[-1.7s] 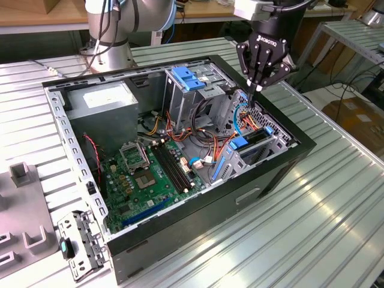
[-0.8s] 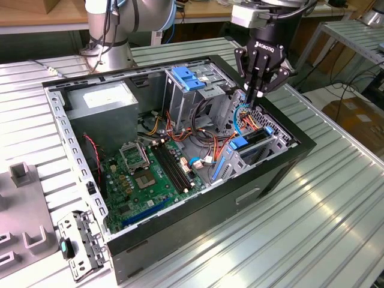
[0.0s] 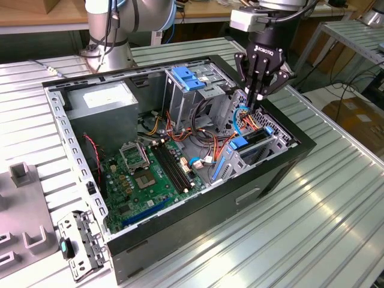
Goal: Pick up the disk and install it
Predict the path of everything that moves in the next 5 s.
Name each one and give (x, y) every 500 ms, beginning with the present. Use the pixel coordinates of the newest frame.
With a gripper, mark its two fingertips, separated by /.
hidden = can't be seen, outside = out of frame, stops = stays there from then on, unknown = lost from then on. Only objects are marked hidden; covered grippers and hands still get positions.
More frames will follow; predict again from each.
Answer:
gripper: (251, 107)/(253, 109) (251, 109)/(255, 111) (252, 109)/(254, 110) (253, 111)/(255, 112) (252, 113)/(254, 114) (250, 115)/(252, 116) (252, 117)/(254, 118) (251, 118)/(253, 120) (251, 119)/(253, 121) (251, 120)/(253, 122) (252, 123)/(254, 125)

